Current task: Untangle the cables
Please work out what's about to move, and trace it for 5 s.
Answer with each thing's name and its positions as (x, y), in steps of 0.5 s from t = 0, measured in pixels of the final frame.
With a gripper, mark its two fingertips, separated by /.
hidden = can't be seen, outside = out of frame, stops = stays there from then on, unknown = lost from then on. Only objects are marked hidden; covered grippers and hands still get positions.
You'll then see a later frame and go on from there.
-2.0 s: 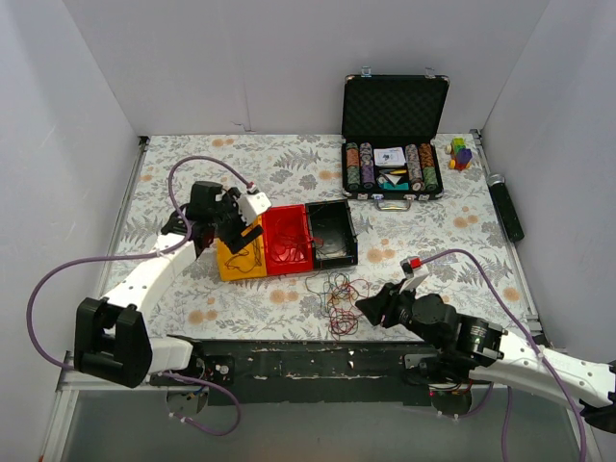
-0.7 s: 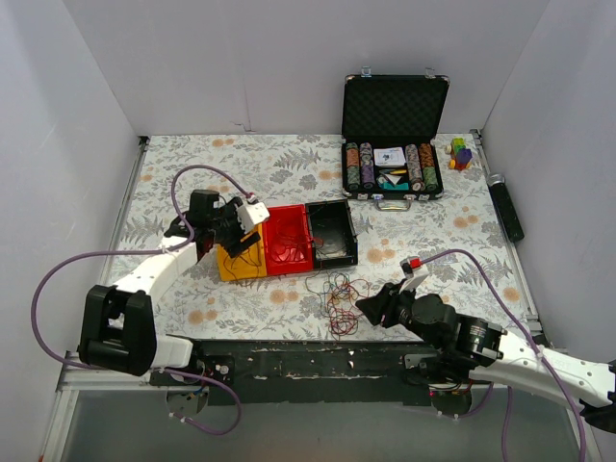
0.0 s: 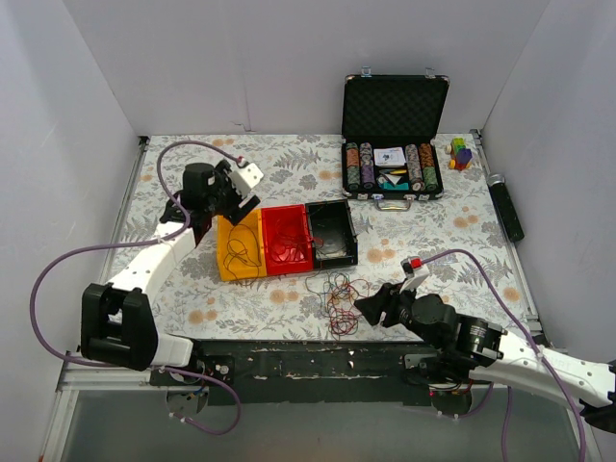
black cable: (330, 291) (330, 291) (330, 291) (336, 292) (340, 294) (340, 295) (341, 296) (341, 297) (341, 298) (339, 300) (335, 302)
robot's left gripper: (228, 183)/(247, 205) (249, 179)/(267, 208) (294, 273)/(292, 304) (315, 286)/(308, 312) (327, 281)/(320, 300) (321, 284)/(314, 302) (322, 288)/(319, 295) (318, 288)/(312, 300) (317, 294)/(316, 297) (313, 300)/(313, 301) (330, 293)/(329, 295)
robot's right gripper: (355, 302)/(369, 298) (348, 306)/(364, 301) (343, 308)/(348, 306) (356, 315)/(358, 314) (362, 315)/(364, 315) (368, 306)/(370, 306) (370, 297)/(372, 297) (372, 294)/(374, 294) (370, 292)/(373, 291) (354, 296)/(372, 292) (330, 295)/(347, 290)

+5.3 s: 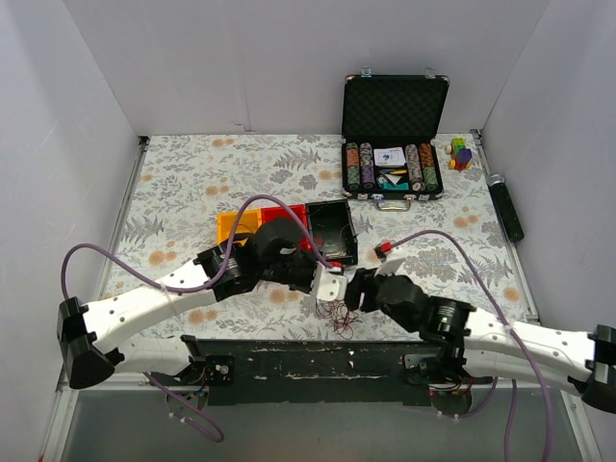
brown cable: (337, 305) (340, 298) (334, 299) (326, 303) (318, 306) stops
black cable: (332, 303) (335, 301) (331, 300) (324, 304) (319, 308) stops
robot's left gripper: (334, 275)/(334, 277) (337, 269)/(337, 271) (336, 272)/(336, 274) (337, 267)/(336, 276) (324, 281)/(319, 305) (315, 293)/(306, 318) (342, 284)/(339, 310) (329, 297)/(332, 310) (329, 300)/(330, 301) (336, 294)/(337, 304) (327, 299)/(332, 319)
robot's right gripper: (339, 287)/(356, 283) (361, 281)/(377, 275) (338, 283)/(352, 270) (339, 290)/(341, 288) (347, 289)/(347, 289) (353, 290)/(354, 289) (363, 292)/(364, 292) stops

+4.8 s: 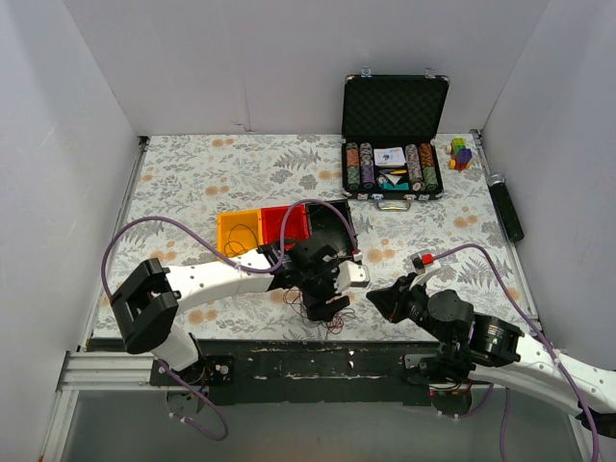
brown cable: (318, 306) (318, 306) (333, 300) (348, 295) (360, 289) (369, 277) (382, 248) (378, 199) (335, 67) (308, 93) (281, 119)
red cable: (328, 316) (328, 316) (339, 311) (349, 306) (358, 302) (365, 297) (378, 284) (382, 304) (382, 313) stops
black cable: (321, 309) (321, 309) (333, 304) (345, 299) (353, 296) (358, 294) (372, 280) (373, 299) (377, 307) stops
robot's left gripper: (328, 300)/(331, 320) (329, 304)/(331, 309) (333, 306)/(334, 307) (366, 269)/(366, 270) (376, 257)/(376, 259) (381, 237)/(381, 239) (383, 205)/(383, 208) (362, 128)/(363, 131) outside (243, 32)/(246, 35) (256, 100)/(259, 101)
robot's right gripper: (368, 293)/(369, 292) (367, 293)/(369, 293) (368, 293)/(370, 292) (363, 294)/(377, 288) (361, 274)/(383, 259) (355, 278)/(372, 267) (359, 285)/(366, 282) (367, 305)/(371, 304) (368, 310)/(382, 311) (369, 307)/(382, 307) (372, 305)/(385, 305)

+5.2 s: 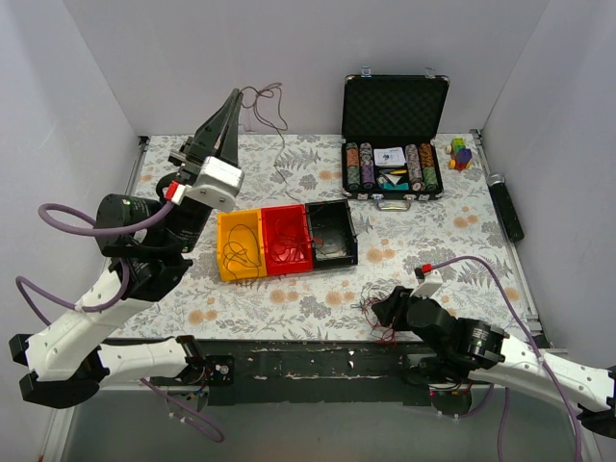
brown cable: (272, 128) (243, 125) (235, 121) (245, 132) (251, 149) (248, 150) (250, 159) (236, 191) (238, 221) (240, 230) (240, 237)
robot's left gripper: (240, 89)/(243, 91) (226, 79)/(229, 80) (205, 65)/(208, 66) (217, 73)/(220, 74) (222, 93)/(224, 94) (213, 63)/(215, 64) (227, 86)/(229, 88) (210, 101)/(212, 103) (230, 169)/(231, 170) (233, 186)/(234, 187) (220, 200)/(221, 202)

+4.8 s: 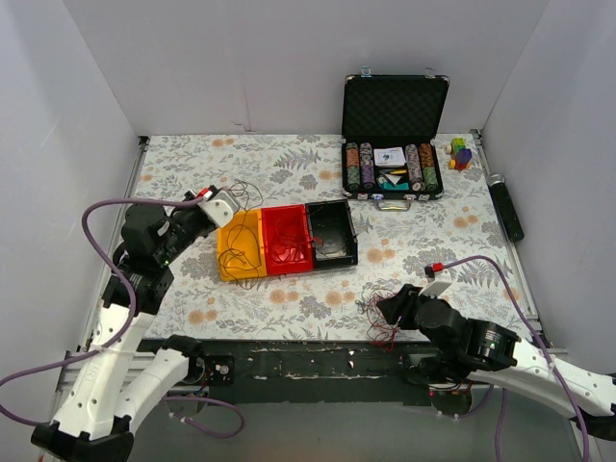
brown cable: (241, 233) (239, 243) (240, 246) stops
robot's left gripper: (223, 189)/(224, 191) (209, 212)/(211, 213) (225, 232)/(226, 234) (239, 231)/(239, 232) (242, 244)/(245, 251) (241, 194)/(258, 228) (313, 266)/(310, 301) (347, 288)/(346, 325) (355, 288)/(359, 324) (357, 291)/(360, 312) (358, 275)/(358, 277)
robot's right gripper: (378, 302)/(391, 303) (378, 302)/(391, 303) (378, 302)/(391, 303) (379, 302)/(391, 303) (380, 302)/(392, 303) (380, 302)/(392, 302) (373, 290)/(383, 289) (372, 292)/(381, 291) (378, 292)/(386, 292) (381, 294)/(389, 294) (386, 297)/(395, 298)

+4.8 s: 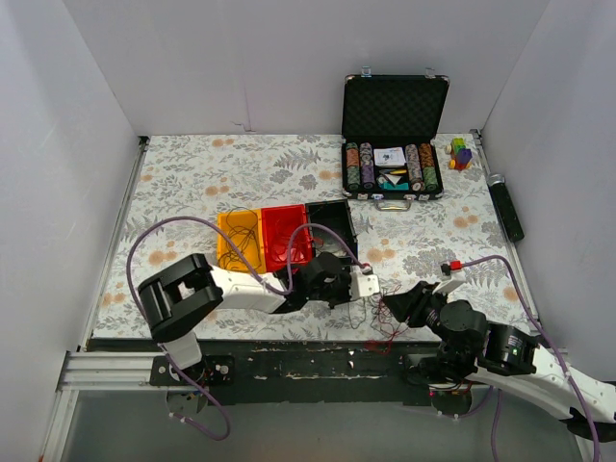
red cable: (385, 323) (378, 323) (370, 322) (360, 308) (357, 301) (357, 300) (355, 300) (353, 300) (356, 299) (359, 298) (368, 300)
black cable: (372, 308) (372, 292) (371, 276) (367, 256) (369, 245) hidden hidden (380, 214) (378, 223) (376, 236) (376, 225)
robot's left gripper: (358, 291)/(358, 292) (367, 237)/(367, 239) (383, 127)/(384, 129) (398, 121)/(399, 123) (418, 106)/(419, 109) (431, 97)/(433, 100) (429, 108)/(431, 111) (389, 164)/(390, 168) (357, 162)/(366, 187) (376, 208)/(376, 218) (364, 199)/(364, 201)
robot's right gripper: (384, 297)/(392, 297) (386, 298)/(397, 300) (381, 304)/(396, 306) (381, 287)/(399, 286) (362, 267)/(384, 259) (359, 253)/(373, 248) (366, 201)/(366, 201) (376, 184)/(376, 184) (386, 191)/(386, 191) (381, 197)/(381, 197) (391, 208)/(391, 208)

